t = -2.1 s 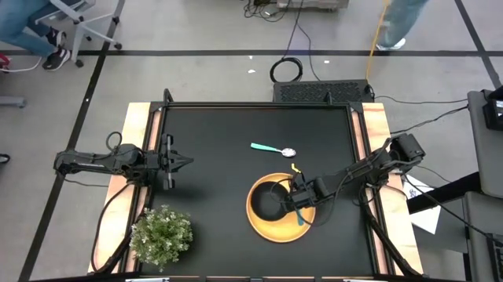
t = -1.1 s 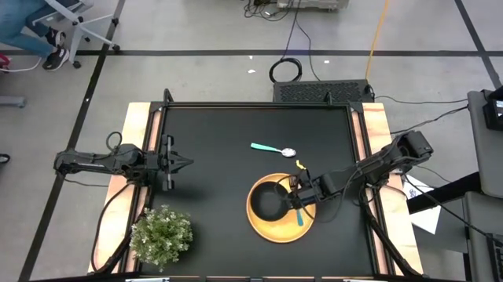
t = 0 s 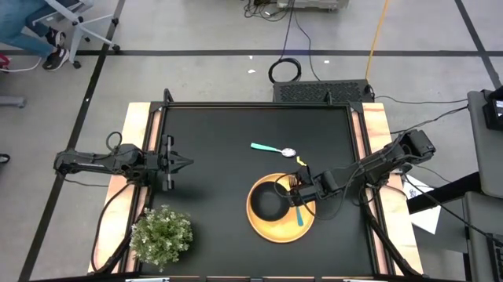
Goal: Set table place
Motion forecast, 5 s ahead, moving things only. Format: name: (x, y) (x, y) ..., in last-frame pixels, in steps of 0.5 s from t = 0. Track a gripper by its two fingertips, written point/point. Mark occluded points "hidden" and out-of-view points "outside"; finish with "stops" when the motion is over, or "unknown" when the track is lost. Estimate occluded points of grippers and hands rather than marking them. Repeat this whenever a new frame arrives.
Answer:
left gripper: (194, 161)/(194, 162) (194, 161)/(194, 162) (194, 161)/(194, 162) (194, 160)/(194, 162) (193, 157)/(193, 159) (193, 154)/(193, 156) (193, 153)/(193, 155) (193, 149)/(193, 151) (195, 149)/(195, 151) (196, 152)/(196, 154) (196, 154)/(196, 155)
right gripper: (295, 193)/(299, 203) (293, 189)/(297, 198) (299, 168)/(302, 176) (301, 161)/(303, 166) (305, 161)/(305, 163) (307, 159)/(307, 161) (307, 159)/(307, 160) (308, 154)/(308, 156) (308, 149)/(308, 151) (315, 147)/(315, 149) (310, 152)/(310, 154)

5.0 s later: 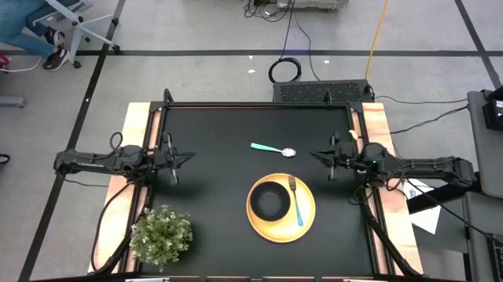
left gripper: (196, 154)/(196, 155) (196, 154)/(196, 155) (196, 154)/(196, 155) (195, 144)/(196, 146) (200, 132)/(201, 134) (215, 123)/(215, 125) (227, 127)/(227, 128) (244, 128)/(243, 130) (255, 130)/(254, 131) (263, 133)/(262, 135) (267, 137)/(265, 141)

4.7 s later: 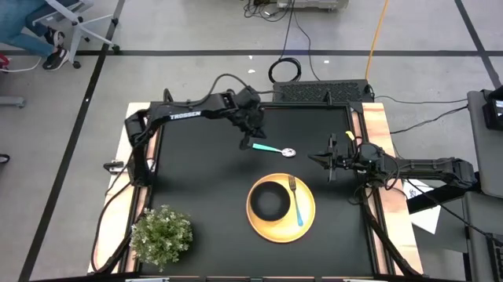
left gripper: (266, 136)/(265, 138) (268, 139)/(265, 144) (270, 142)/(265, 150) (269, 143)/(265, 153) (268, 144)/(264, 153) (269, 145)/(265, 154) (270, 145)/(266, 154) (269, 146)/(267, 152) (269, 147)/(267, 150) stops

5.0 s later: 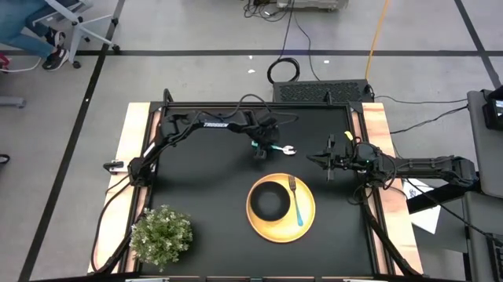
spoon with teal handle: (275, 147) (278, 140) (277, 143) (276, 135) (266, 129) (255, 128) (248, 125) (228, 124) (217, 136) (211, 144) (206, 159)
left gripper: (270, 145)/(269, 148) (273, 138)/(271, 141) (273, 141)/(271, 144) (272, 133)/(270, 136) (263, 128)/(263, 131) (253, 128)/(252, 131) (246, 124)/(245, 127) (228, 123)/(228, 126) (219, 134)/(219, 137) (215, 143)/(215, 146) (213, 157)/(213, 161)

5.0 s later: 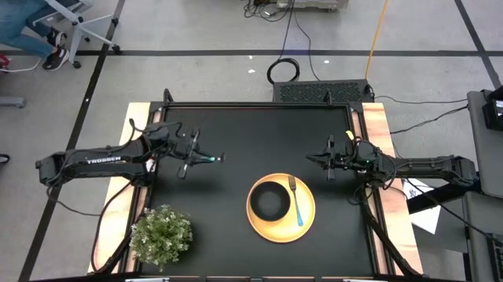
spoon with teal handle: (206, 159) (209, 168) (221, 171) (236, 172) (245, 173) (250, 173) (253, 179) (254, 185) stops
left gripper: (213, 157)/(213, 161) (216, 167)/(215, 170) (226, 170)/(224, 173) (237, 172)/(236, 175) (244, 172)/(242, 175) (247, 171)/(246, 174) (250, 176)/(248, 179) (251, 182)/(249, 185) (251, 178)/(249, 180) stops

